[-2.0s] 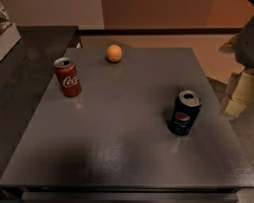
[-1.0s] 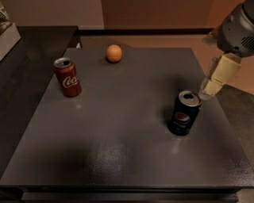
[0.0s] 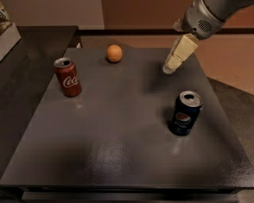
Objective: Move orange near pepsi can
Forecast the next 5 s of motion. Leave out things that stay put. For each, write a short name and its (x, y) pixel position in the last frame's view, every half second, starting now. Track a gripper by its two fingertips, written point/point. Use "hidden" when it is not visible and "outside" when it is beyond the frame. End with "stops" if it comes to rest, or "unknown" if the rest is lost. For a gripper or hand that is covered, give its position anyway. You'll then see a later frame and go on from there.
robot gripper: (167, 71)/(174, 27) (151, 68)/(164, 27) (140, 66)/(158, 29) (132, 66)/(153, 31) (125, 66)/(148, 32) (119, 65)/(144, 33) (117, 63)/(142, 32) (114, 64)/(137, 34) (114, 64)/(135, 35) (114, 63)/(134, 36) (111, 62)/(130, 37)

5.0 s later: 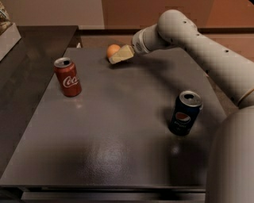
orange: (114, 54) (114, 54) (114, 54) (115, 52) (118, 49) (122, 46) (127, 45) (133, 50) (138, 54) (142, 57) (155, 56)
robot gripper: (111, 62)/(130, 37) (107, 62)/(128, 38) (104, 62)/(125, 38) (107, 58)/(117, 45) (110, 55)/(117, 45) (113, 52)/(120, 43) (118, 52)/(125, 41) (123, 56)/(131, 45) (128, 61)/(136, 50) (132, 64)/(141, 52) (145, 63)/(153, 51)

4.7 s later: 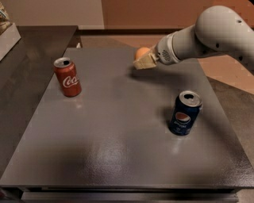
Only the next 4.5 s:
orange: (144, 57) (160, 55) (174, 57) (183, 64) (186, 73) (189, 83) (192, 89) (195, 93) (200, 94) (205, 95)
robot gripper: (134, 63)/(142, 52) (151, 62)/(159, 50) (165, 65)/(172, 53) (174, 72)/(181, 58) (179, 82)/(184, 67) (183, 91)/(186, 76) (187, 99)/(188, 82) (191, 103)/(191, 86) (195, 109)/(194, 82) (199, 117)/(197, 76)

